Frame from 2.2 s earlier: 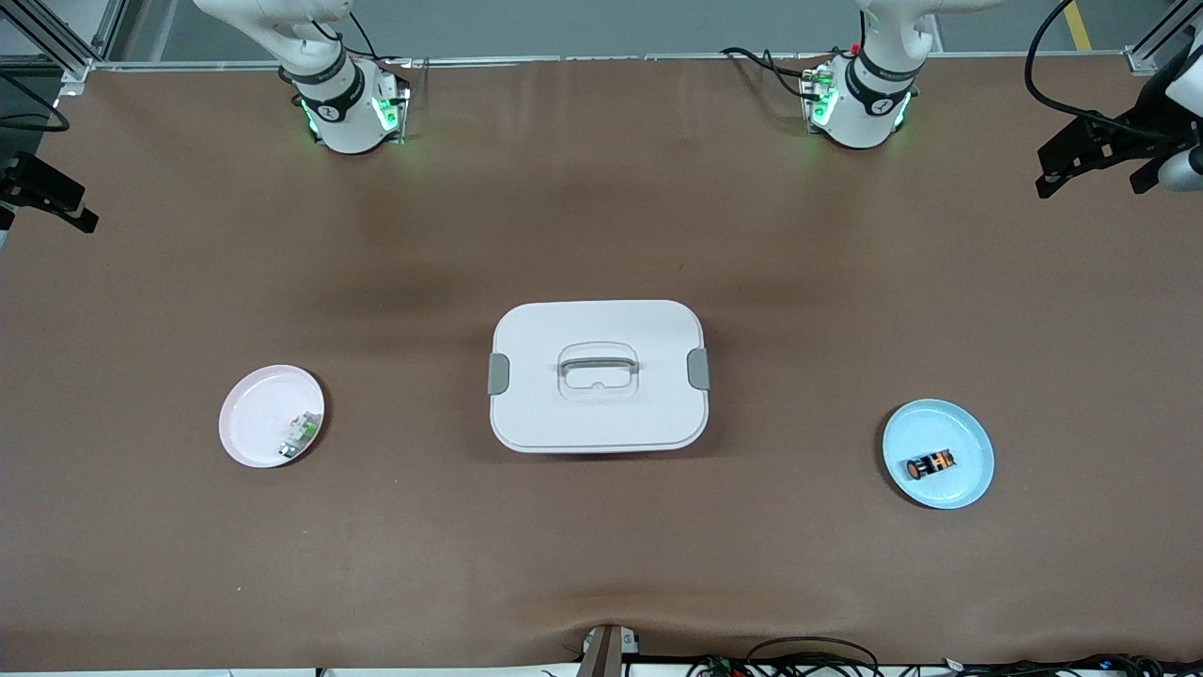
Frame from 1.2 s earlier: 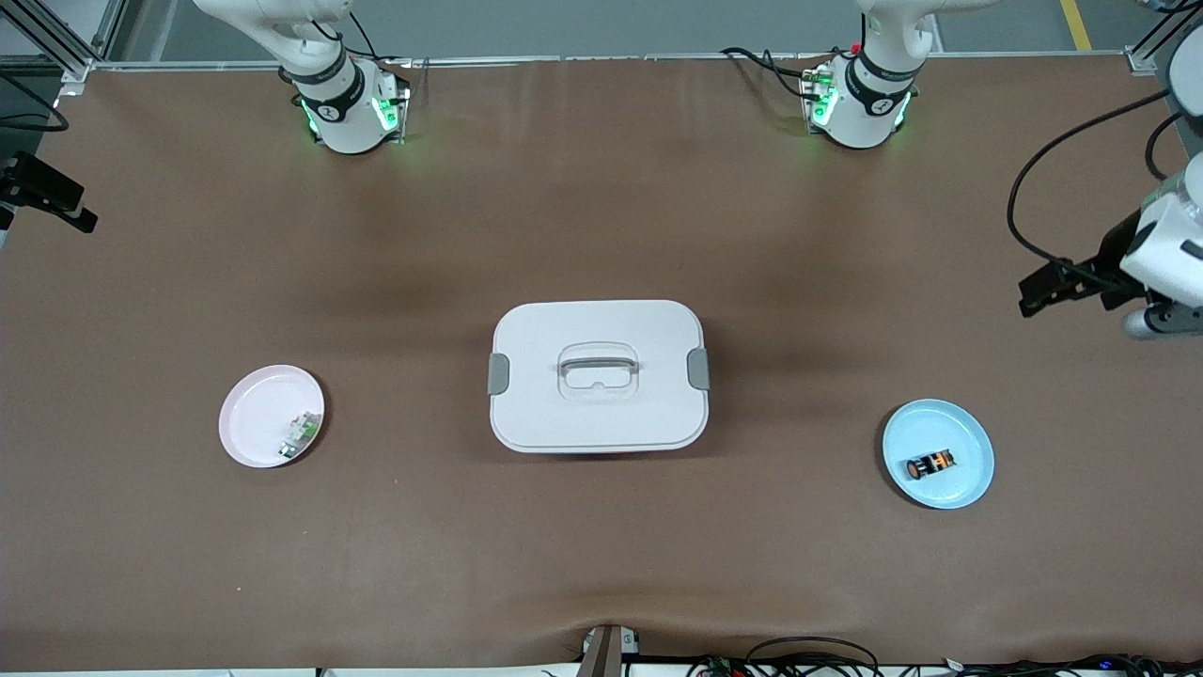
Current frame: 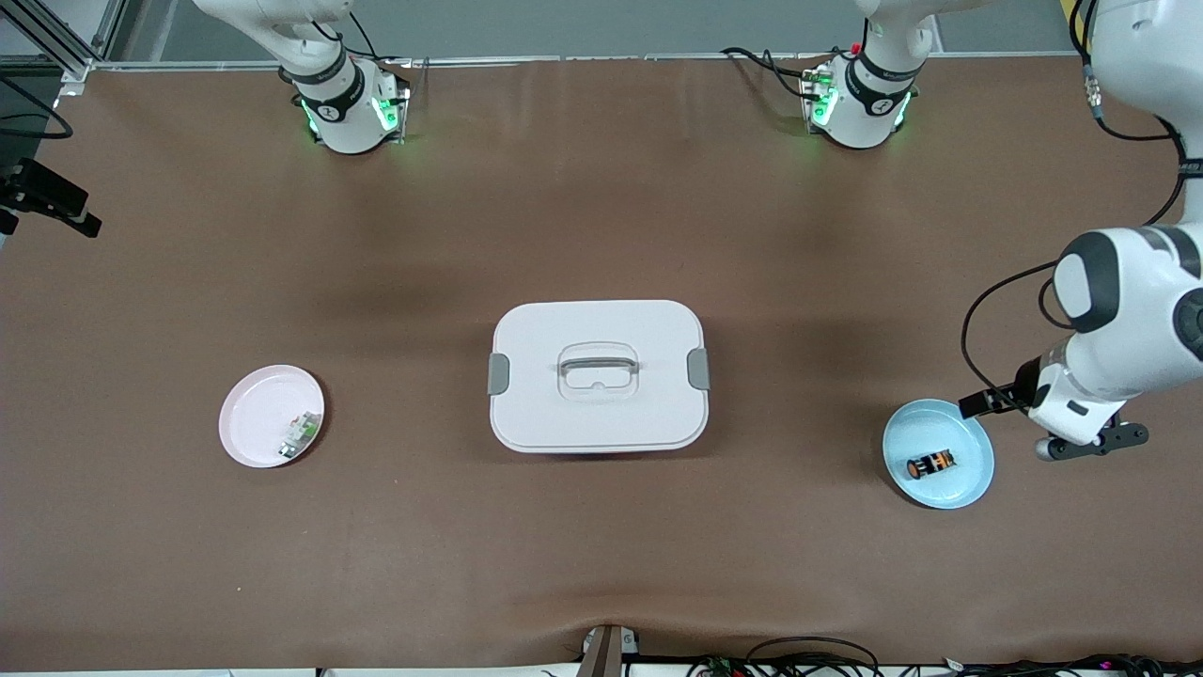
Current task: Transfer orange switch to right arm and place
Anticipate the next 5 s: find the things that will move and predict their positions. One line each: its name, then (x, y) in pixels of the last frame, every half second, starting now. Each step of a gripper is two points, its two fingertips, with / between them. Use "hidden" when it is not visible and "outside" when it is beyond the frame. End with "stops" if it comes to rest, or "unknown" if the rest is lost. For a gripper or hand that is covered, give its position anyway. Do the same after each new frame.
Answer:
orange and black switch: (930, 463) (930, 463) (930, 463) (930, 463) (930, 463) (930, 463) (936, 476) (932, 468) (894, 423) (814, 368) (718, 309)
robot's left gripper: (967, 412)/(1021, 400) (931, 439)/(981, 425) (917, 458)/(964, 444) (916, 464)/(962, 450) (914, 470)/(959, 455) (911, 473)/(952, 460) (925, 487)/(959, 476) (922, 478)/(958, 467) (882, 432)/(916, 413) (807, 392)/(835, 362) (703, 339)/(722, 296)
robot's right gripper: (18, 227)/(95, 230) (21, 230)/(98, 233) (22, 231)/(100, 234) (23, 231)/(100, 234) (24, 232)/(101, 235) (24, 232)/(101, 235) (24, 232)/(101, 235) (25, 233)/(102, 235) (52, 230)/(128, 230) (144, 228)/(214, 227) (253, 222)/(316, 223)

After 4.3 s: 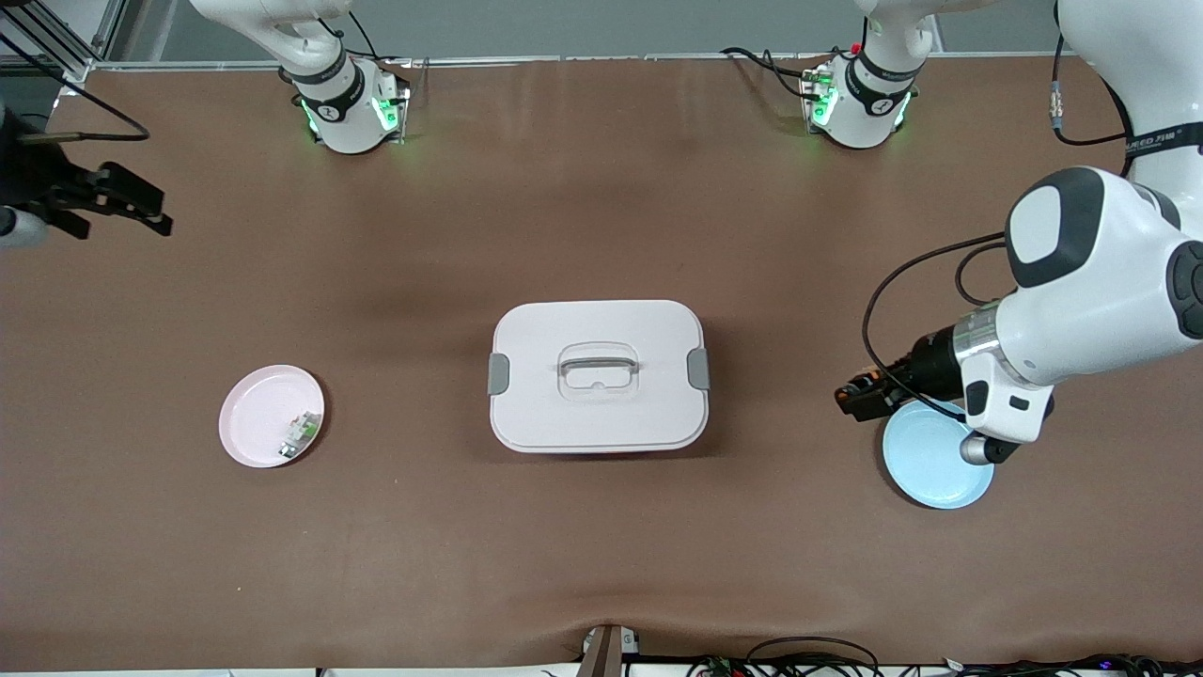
orange and black switch: (855, 393) (759, 334) (666, 296) (602, 286) (580, 279) (569, 274) stops
robot's left gripper: (843, 406)/(874, 381) (744, 362)/(767, 323) (639, 336)/(652, 289) (594, 321)/(603, 271) (572, 316)/(577, 265) (566, 311)/(569, 259) (557, 304)/(562, 253) stops
robot's right gripper: (92, 232)/(167, 229) (198, 225)/(263, 225) (311, 226)/(365, 223) (364, 251)/(404, 247) (440, 267)/(477, 270) (474, 282)/(512, 291) (516, 278)/(558, 282) (537, 269)/(582, 270) (539, 270)/(584, 270) (555, 269)/(584, 269) (562, 269)/(583, 268)

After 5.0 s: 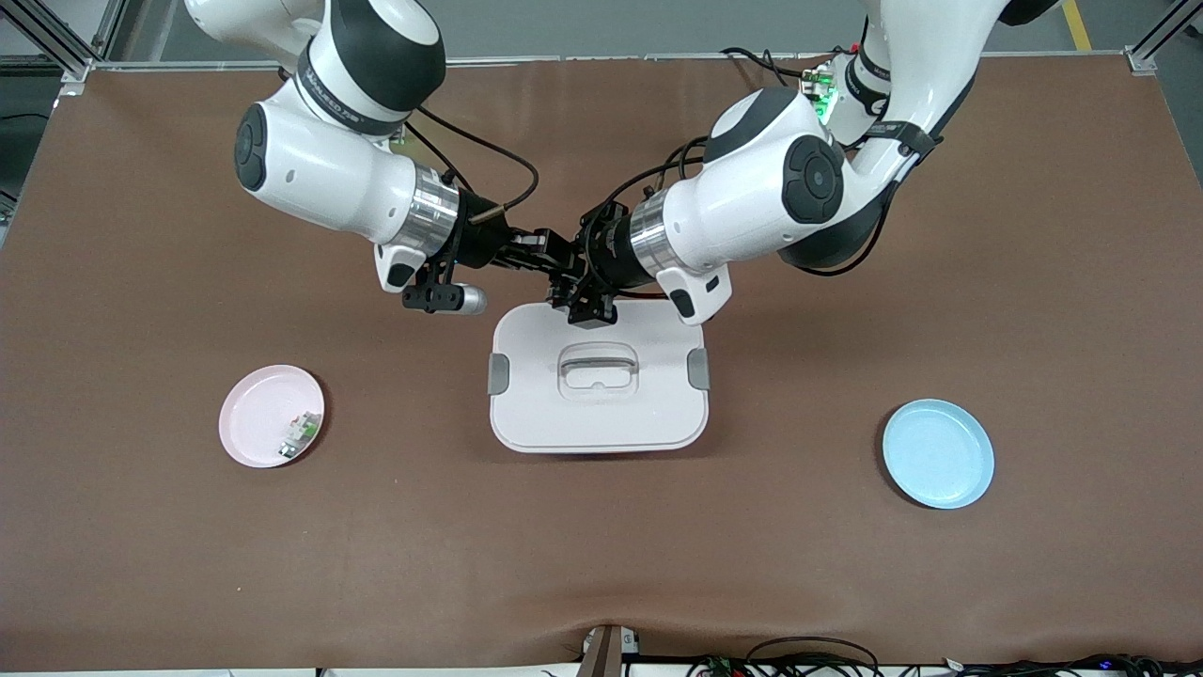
orange and black switch: (564, 269) (553, 272) (505, 275) (400, 293) (289, 322) (239, 353) (223, 382) (234, 404) (245, 411) (256, 418) (263, 418)
robot's left gripper: (558, 305)/(564, 255) (559, 309)/(566, 253) (568, 322)/(577, 257) (610, 351)/(621, 287) (685, 384)/(703, 323) (753, 407)/(789, 359) (843, 424)/(897, 388) (935, 403)/(1003, 377) (964, 335)/(1044, 320) (994, 277)/(1074, 268) (984, 234)/(1061, 226)
robot's right gripper: (562, 269)/(583, 268) (559, 267)/(580, 267) (506, 266)/(528, 262) (381, 284)/(405, 272) (271, 321)/(293, 302) (215, 361)/(233, 340) (203, 394)/(218, 372) (219, 417)/(233, 396) (231, 430)/(244, 410) (243, 427)/(255, 407) (249, 424)/(261, 405)

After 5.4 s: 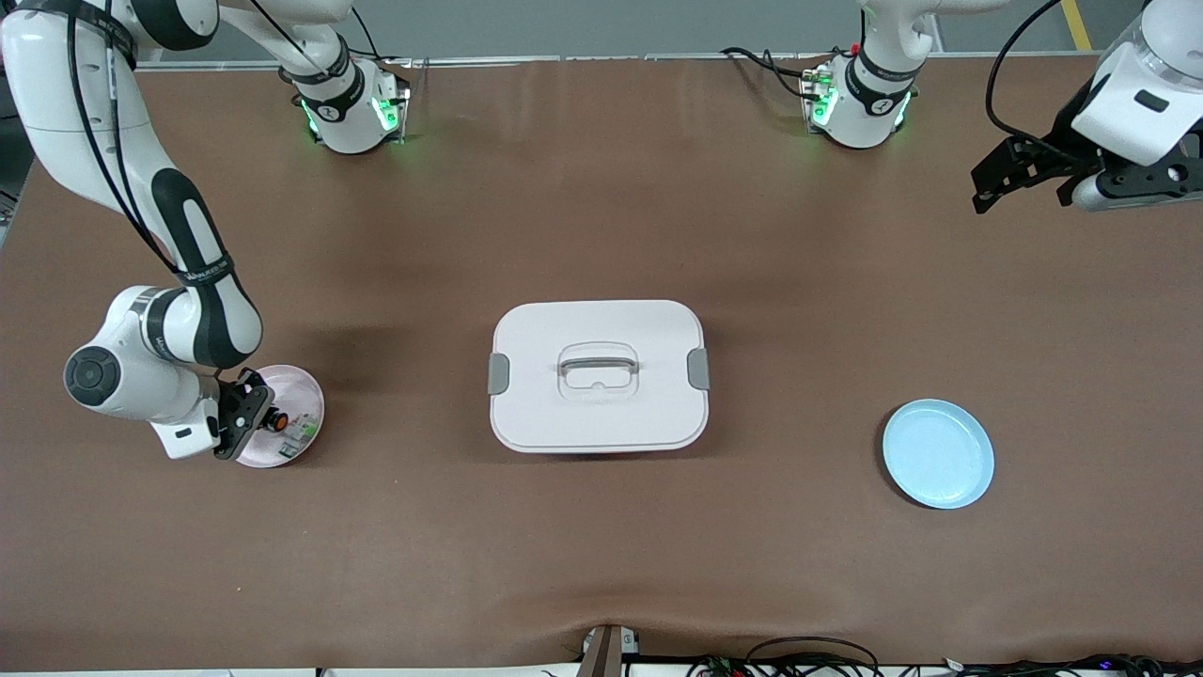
robot's left gripper: (979, 208)/(1056, 201) (992, 205)/(1071, 200) (993, 226)/(1072, 223) (998, 228)/(1077, 224) (1010, 230)/(1089, 225) (1016, 232)/(1096, 227) (1018, 236)/(1098, 230) stops
robot's right gripper: (253, 424)/(264, 404) (249, 428)/(266, 400) (236, 437)/(264, 393) (222, 414)/(260, 378) (213, 392)/(261, 374) (201, 373)/(252, 370) (165, 368)/(220, 367) (113, 345)/(173, 347) (84, 299)/(147, 306) (81, 259)/(147, 266) (58, 216)/(126, 223)

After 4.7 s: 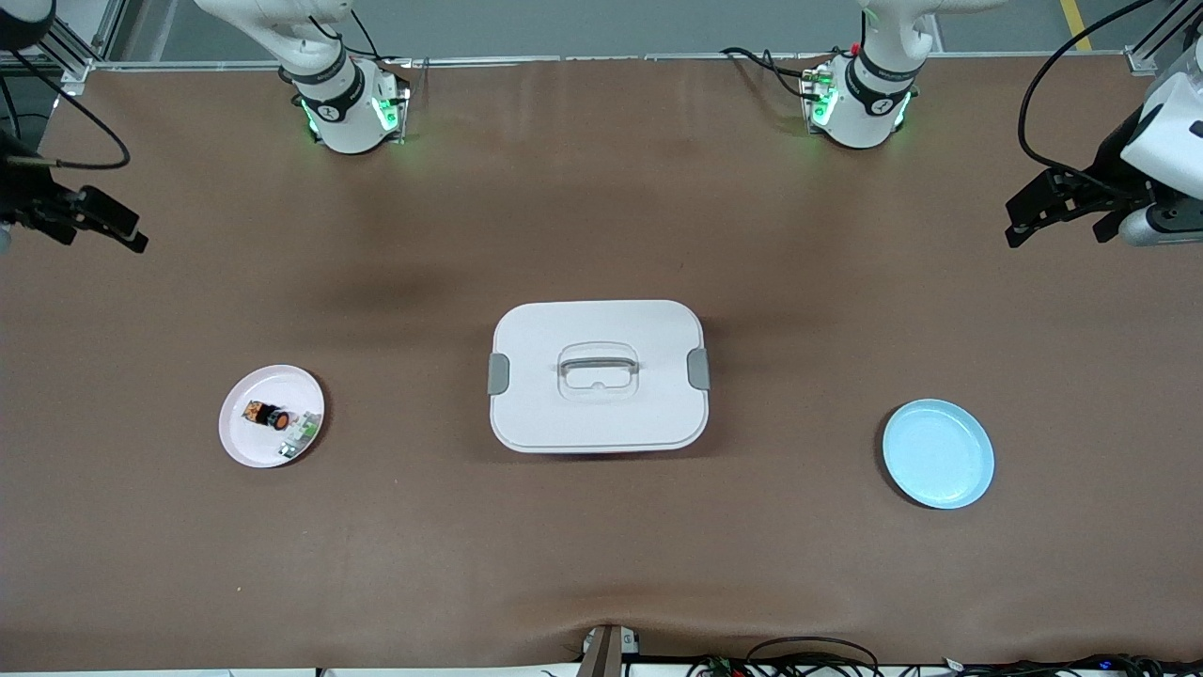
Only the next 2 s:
robot's right gripper: (75, 239)/(141, 247) (33, 196)/(105, 204) (47, 193)/(120, 199) (51, 194)/(125, 199) (37, 200)/(111, 205)

